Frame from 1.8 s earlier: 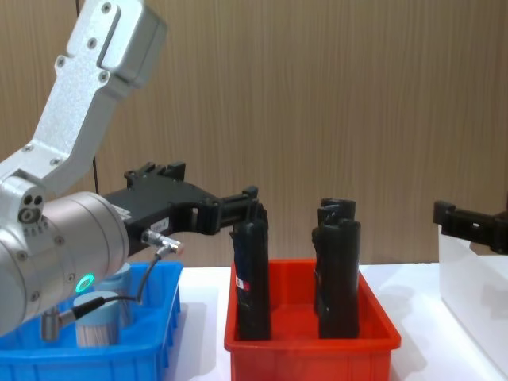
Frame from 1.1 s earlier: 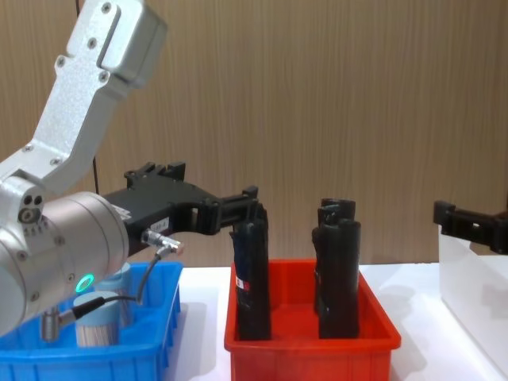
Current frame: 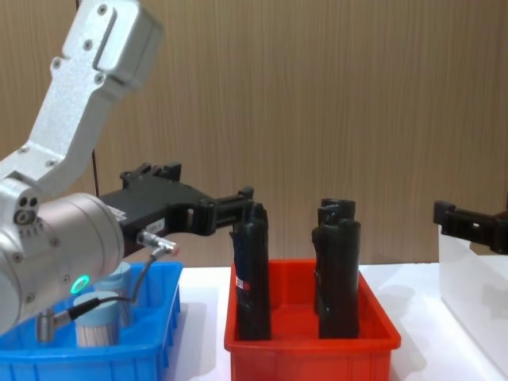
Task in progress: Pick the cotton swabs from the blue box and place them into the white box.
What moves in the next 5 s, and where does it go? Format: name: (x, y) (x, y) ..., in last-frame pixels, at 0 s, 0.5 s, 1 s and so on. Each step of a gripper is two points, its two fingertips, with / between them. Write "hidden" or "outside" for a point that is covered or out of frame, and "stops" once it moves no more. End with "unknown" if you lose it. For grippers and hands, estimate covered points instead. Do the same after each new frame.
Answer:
clear jar of wooden sticks with blue lid: (97, 321) (97, 321) (97, 321) (97, 321) (97, 321) (97, 321) (97, 321) (97, 321) (100, 321) (98, 301) (112, 238)
left gripper: (248, 201)/(175, 175) (205, 206)/(133, 183) (144, 225)/(70, 209) (135, 244)/(66, 230) (127, 262)/(61, 251) (118, 280)/(57, 272) (126, 291)/(68, 284) (134, 300)/(79, 294) (131, 304)/(94, 300) (126, 279)/(93, 274) (141, 215)/(107, 209)

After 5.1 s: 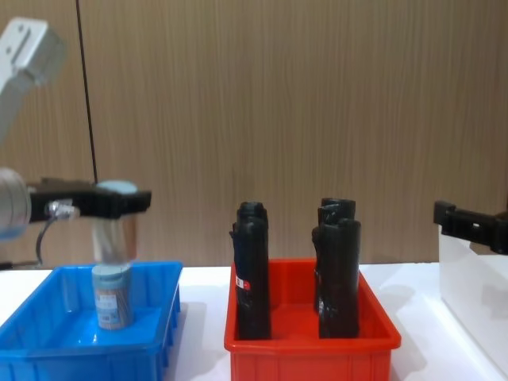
clear jar of wooden sticks with blue lid: (115, 223) (163, 182) (217, 161) (269, 155) (301, 149) (314, 147) stops
left gripper: (145, 201)/(110, 194) (191, 154)/(161, 150) (245, 128)/(222, 127) (295, 115)/(274, 117) (326, 105)/(304, 109) (338, 99)/(316, 105) (341, 98)/(319, 103) stops
right gripper: (439, 213)/(506, 198) (439, 213)/(506, 198) (439, 213)/(506, 198) (439, 213)/(506, 198) (438, 213)/(506, 198) (423, 208)/(493, 192) (392, 204)/(457, 184) (368, 192)/(426, 172) (345, 179)/(398, 161) (326, 175)/(376, 157) (308, 172)/(356, 155)

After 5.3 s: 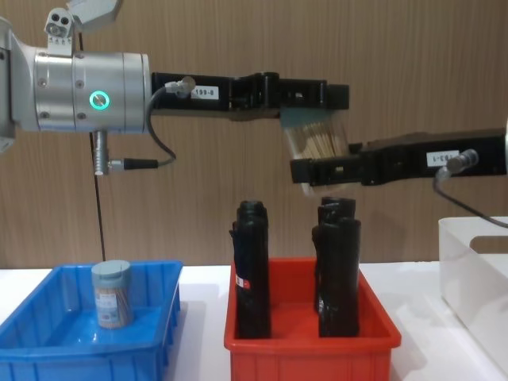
clear jar of wooden sticks with blue lid: (317, 145) (316, 145) (313, 142) (315, 143) (338, 161) (399, 179) (479, 179) hidden hidden hidden hidden
left gripper: (342, 97)/(320, 103) (342, 97)/(320, 103) (343, 95)/(316, 103) (346, 95)/(306, 108) stops
right gripper: (297, 171)/(344, 153) (294, 167)/(326, 154) (292, 163)/(312, 153) (293, 161)/(314, 152) (317, 180)/(339, 170) (378, 199)/(402, 191) (456, 198)/(484, 192) outside outside outside outside

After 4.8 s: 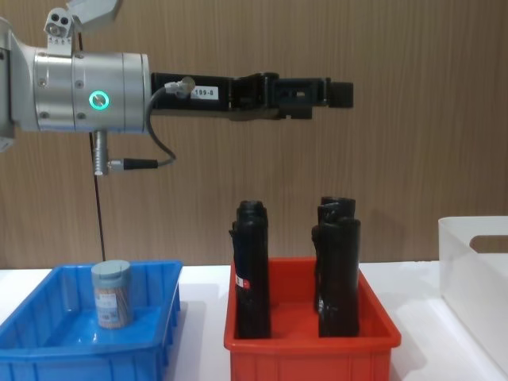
left gripper: (346, 95)/(306, 109) (346, 95)/(306, 109) (346, 96)/(305, 110) (335, 134)/(289, 136) (321, 168)/(268, 159) (303, 190)/(245, 173) (285, 198)/(223, 176) (269, 199)/(201, 175) (252, 200)/(179, 174) stops
right gripper: outside outside outside (494, 239)/(506, 228) (478, 237)/(506, 225) (455, 230)/(506, 217) (445, 223)/(506, 209) (442, 218)/(506, 204) (439, 213)/(506, 198) (430, 213)/(501, 199) (400, 214)/(464, 200)

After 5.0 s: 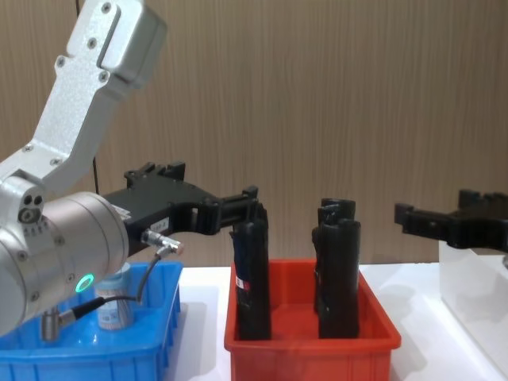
black garbage bag roll: (338, 283) (338, 283) (338, 283) (338, 283) (338, 283) (338, 283) (338, 283) (339, 282) (341, 279) (343, 242) (358, 183)
right gripper: (400, 214)/(464, 200) (379, 219)/(435, 208) (356, 227)/(409, 217) (341, 230)/(392, 219) (327, 232)/(375, 222) (322, 235)/(367, 225) (320, 238)/(358, 229) (320, 240)/(350, 232) (325, 239)/(346, 231) (329, 202)/(349, 197) (345, 143)/(367, 137)

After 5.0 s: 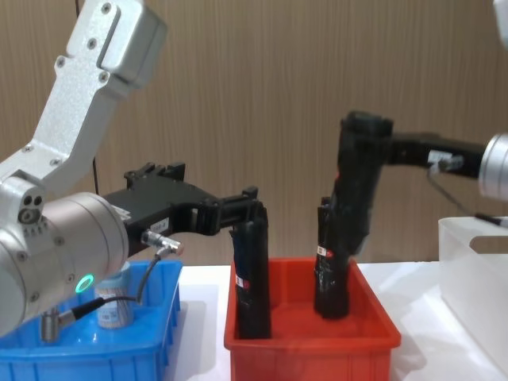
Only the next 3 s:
black garbage bag roll: (358, 183) (407, 141) (473, 130) (506, 196) hidden hidden hidden
right gripper: (345, 143)/(367, 137) (392, 97)/(418, 93) (459, 89)/(486, 83) outside outside outside outside

